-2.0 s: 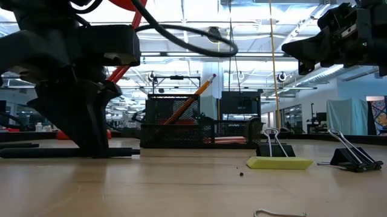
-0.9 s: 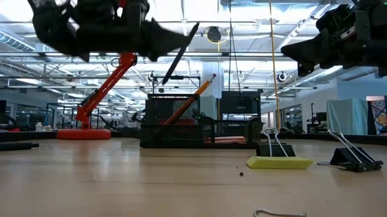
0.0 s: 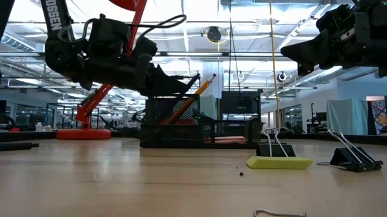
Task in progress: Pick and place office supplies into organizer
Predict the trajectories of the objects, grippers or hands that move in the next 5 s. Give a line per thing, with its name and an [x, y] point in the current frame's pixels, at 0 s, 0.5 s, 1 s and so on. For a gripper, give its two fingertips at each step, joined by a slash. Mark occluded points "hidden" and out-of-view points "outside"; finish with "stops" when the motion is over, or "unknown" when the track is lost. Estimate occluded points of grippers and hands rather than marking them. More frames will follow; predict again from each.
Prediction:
black pen: [177, 99] [177, 101] [173, 113] stops
robot's left gripper: [189, 89]/[189, 89] [188, 91]/[189, 90] [189, 83]/[189, 80] [141, 62]/[141, 60] [53, 105]/[50, 104] [30, 129]/[27, 132] [19, 147]/[15, 153] outside [1, 134]/outside outside outside

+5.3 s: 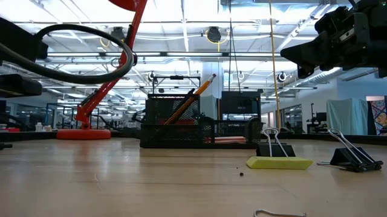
black pen: hidden hidden hidden hidden [164, 30] [178, 63] [186, 88] [185, 97] [175, 114] stops
robot's left gripper: outside outside outside [99, 88]/[94, 87] [179, 4]/[178, 3] [184, 47]/[184, 46] [193, 81]/[193, 80] [191, 93]/[191, 92] [190, 92]/[190, 90] [151, 44]/[150, 43] [55, 74]/[53, 74]

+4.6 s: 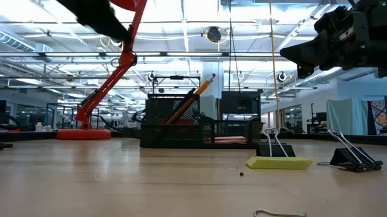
black pen: [2, 146] [2, 146] [2, 146] [2, 146] [2, 147] [2, 148] [27, 136] [91, 101] [155, 67] [177, 69] [173, 97]
robot's left gripper: [134, 42]/[133, 40] [28, 92]/[25, 90] outside outside outside outside outside [112, 53]/[110, 52] [187, 8]/[187, 7] [178, 53]/[178, 52] [177, 83]/[178, 83]

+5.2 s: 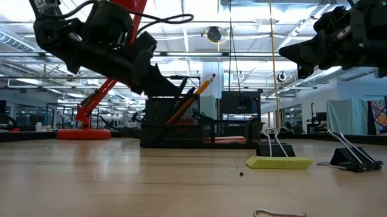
black pen: [171, 108] [180, 106] [178, 112] stops
red-handled scissors: hidden hidden hidden hidden hidden hidden hidden hidden hidden [5, 141] [56, 111]
robot's left gripper: [181, 94]/[181, 94] [190, 101]/[191, 101] [188, 95]/[190, 94] [133, 48]/[132, 45] [11, 100]/[14, 100] outside outside outside outside outside [96, 100]/[96, 100]

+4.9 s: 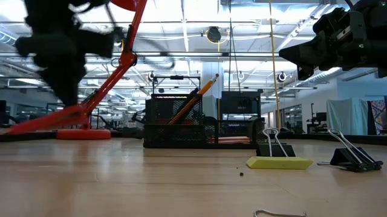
black pen: [176, 115] [176, 115] [176, 115] [174, 115] [173, 115] [173, 115] [172, 115] [160, 115] [148, 116] stops
black pen: [178, 114] [178, 114] [178, 114] [176, 114] [175, 115] [174, 115] [174, 115] [162, 115] [150, 115] stops
black pen: [177, 114] [177, 114] [177, 114] [175, 114] [174, 115] [173, 115] [173, 115] [161, 115] [149, 115] stops
red-handled scissors: [36, 124] [137, 59] [183, 49] [190, 66] [192, 54] [189, 60] [189, 61] [184, 64] [183, 84] [195, 112] [207, 139]
black mesh desk organizer: [198, 125] [198, 125] [198, 125] [192, 125] [187, 125] [186, 125] [186, 125] [173, 125] [161, 125] stops
robot's left gripper: [73, 116]/[73, 116] [167, 28]/[167, 28] [196, 22]/[196, 22] [207, 61]/[207, 61] [204, 18]/[205, 18] [201, 43]/[201, 43] [203, 31]/[203, 31] [198, 44]/[198, 44] [197, 52]/[197, 52] [199, 49]/[199, 49] [184, 50]/[184, 50]
robot's right gripper: [282, 63]/[282, 64] [282, 63]/[282, 64] [282, 63]/[282, 64] [283, 64]/[282, 65] [283, 64]/[282, 64] [283, 64]/[282, 64] [282, 64]/[282, 65] [282, 64]/[282, 65] [282, 65]/[282, 65] [282, 66]/[282, 66] [284, 79]/[284, 79]

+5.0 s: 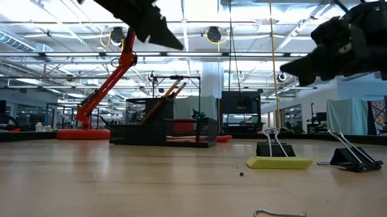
robot's left gripper: [184, 50]/[184, 50] [155, 15]/[155, 15] [136, 27]/[136, 27] [136, 36]/[136, 36] [135, 40]/[135, 40] [134, 47]/[134, 47] [133, 49]/[133, 49] [132, 52]/[132, 52] stops
robot's right gripper: [284, 79]/[284, 79] [279, 94]/[278, 94] [262, 96]/[262, 96] [243, 124]/[242, 119] [229, 118]/[232, 117] [232, 134]/[230, 126] [226, 140]/[224, 130] [243, 159]/[237, 149] [243, 153]/[237, 144] [236, 153]/[230, 144] [233, 155]/[230, 149]

